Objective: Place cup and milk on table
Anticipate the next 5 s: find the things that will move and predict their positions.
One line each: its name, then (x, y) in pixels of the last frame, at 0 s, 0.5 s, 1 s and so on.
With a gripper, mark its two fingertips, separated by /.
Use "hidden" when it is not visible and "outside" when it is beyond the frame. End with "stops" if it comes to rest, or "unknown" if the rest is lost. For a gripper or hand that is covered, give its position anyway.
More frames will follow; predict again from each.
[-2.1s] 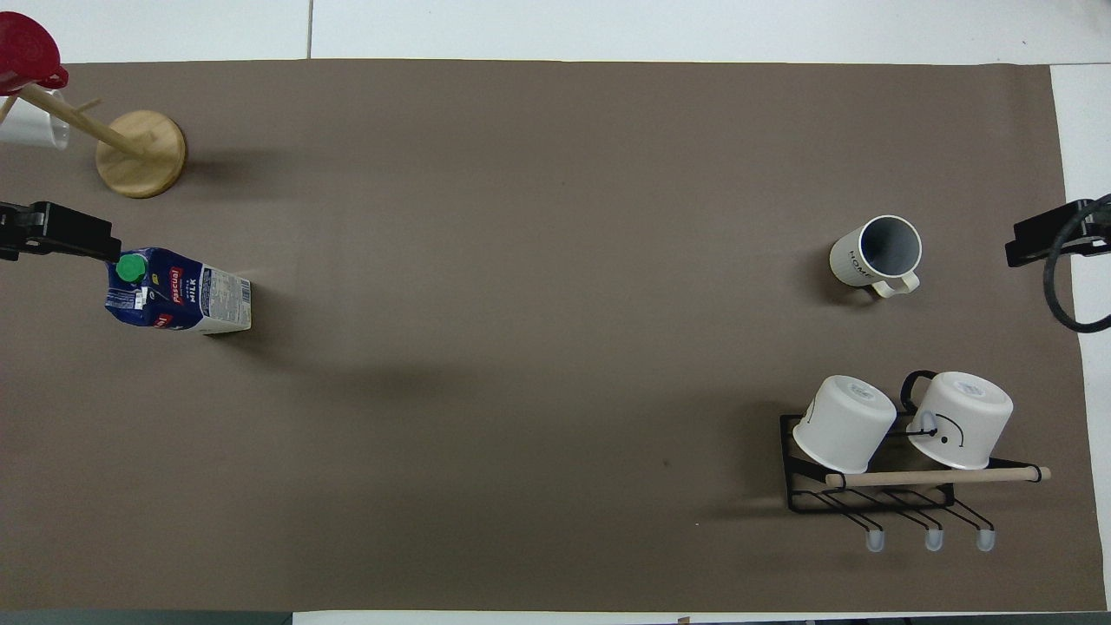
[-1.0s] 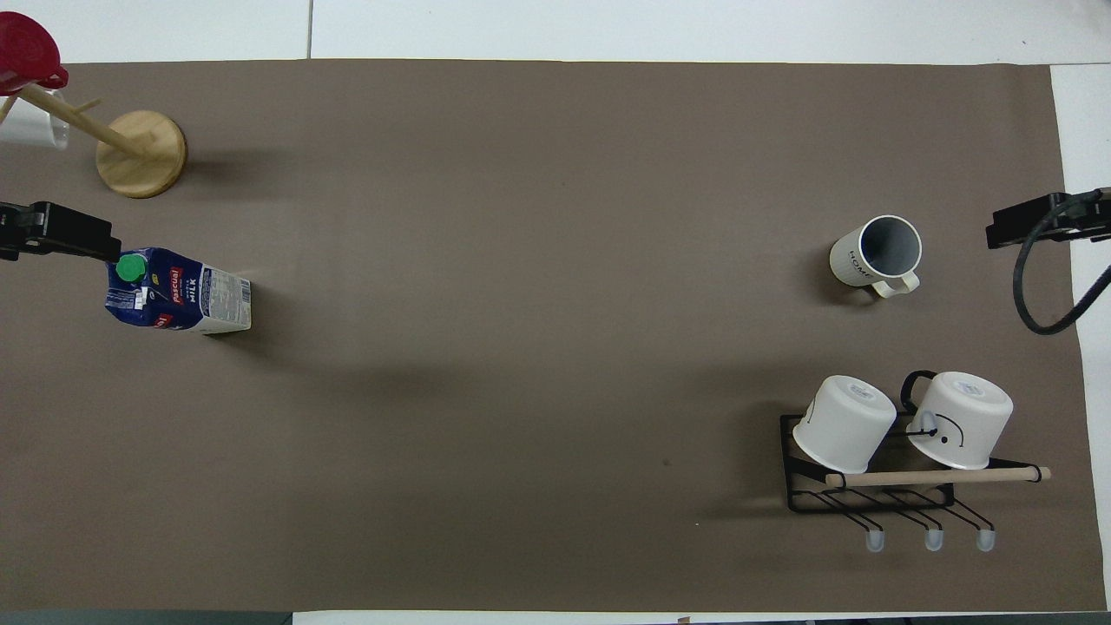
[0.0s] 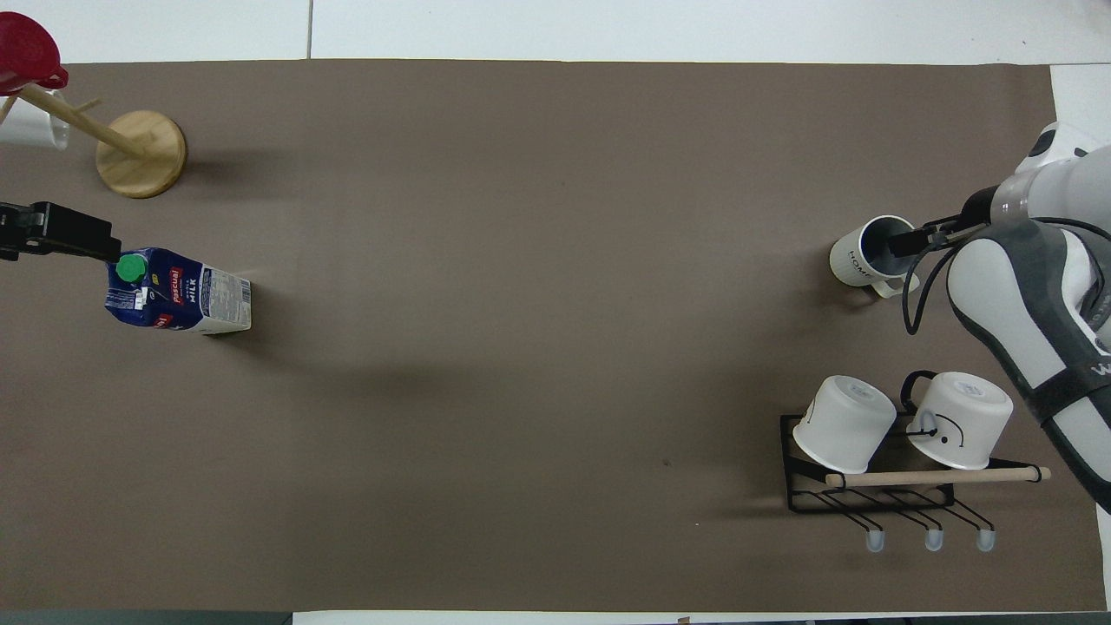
white mug with dark interior: (877, 254) (877, 253) (869, 248) (812, 225) (678, 245) (605, 276) stops
blue milk carton with green cap: (177, 292) (177, 292) (177, 292) (177, 292) (177, 292) (177, 292) (184, 277) (255, 252) (404, 254) (490, 255) hidden
robot's left gripper: (107, 249)/(11, 248) (107, 249)/(11, 248) (113, 244)/(25, 248) (166, 259)/(90, 267) (177, 270)/(103, 280) (170, 270)/(100, 280) (150, 261)/(116, 266) (236, 229)/(199, 231) (430, 223)/(393, 230) (525, 230)/(492, 237) (540, 246)/(506, 253)
robot's right gripper: (963, 223)/(900, 242) (934, 235)/(882, 251) (909, 233)/(905, 235) (867, 201)/(864, 202) (714, 233)/(711, 233) (635, 268)/(633, 269) (635, 269)/(633, 269) (703, 249)/(654, 252) (919, 241)/(831, 235) (1072, 290)/(977, 281) outside/(1043, 265)

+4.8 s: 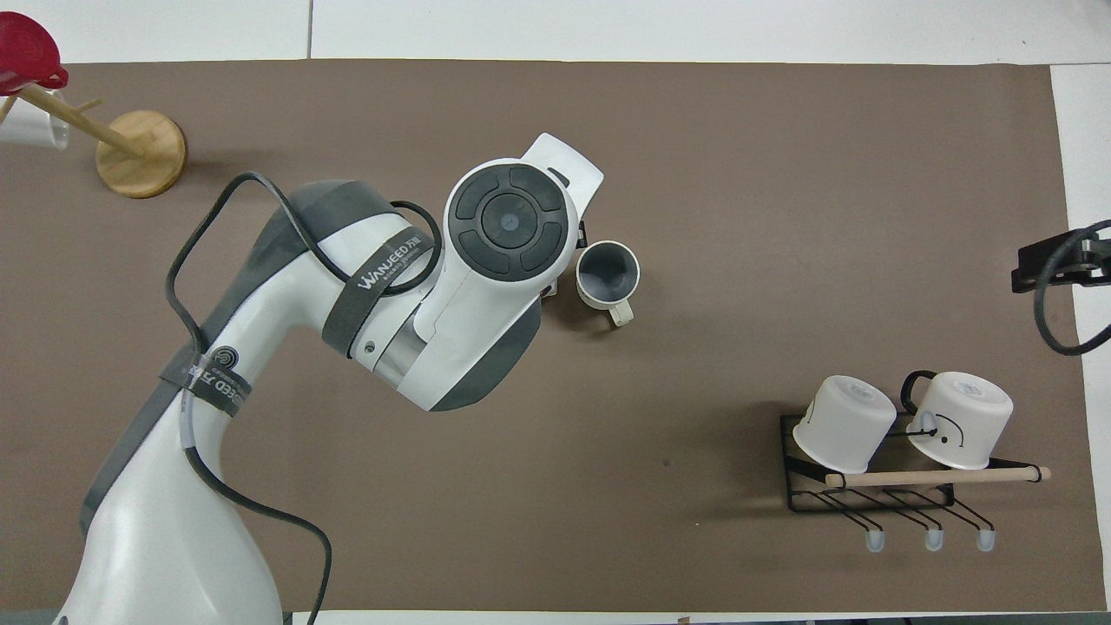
robot's left gripper: (536, 242)/(502, 248) (541, 248)/(508, 255) (546, 260)/(513, 266) (560, 258)/(502, 270) (556, 241)/(477, 259) (406, 201)/(324, 214) (251, 202)/(163, 214) (128, 220)/(34, 227) (102, 232)/(7, 237) (100, 238)/(4, 242) (95, 244)/outside
robot's right gripper: outside/(1022, 281) outside/(1035, 259) outside/(1021, 257) stops

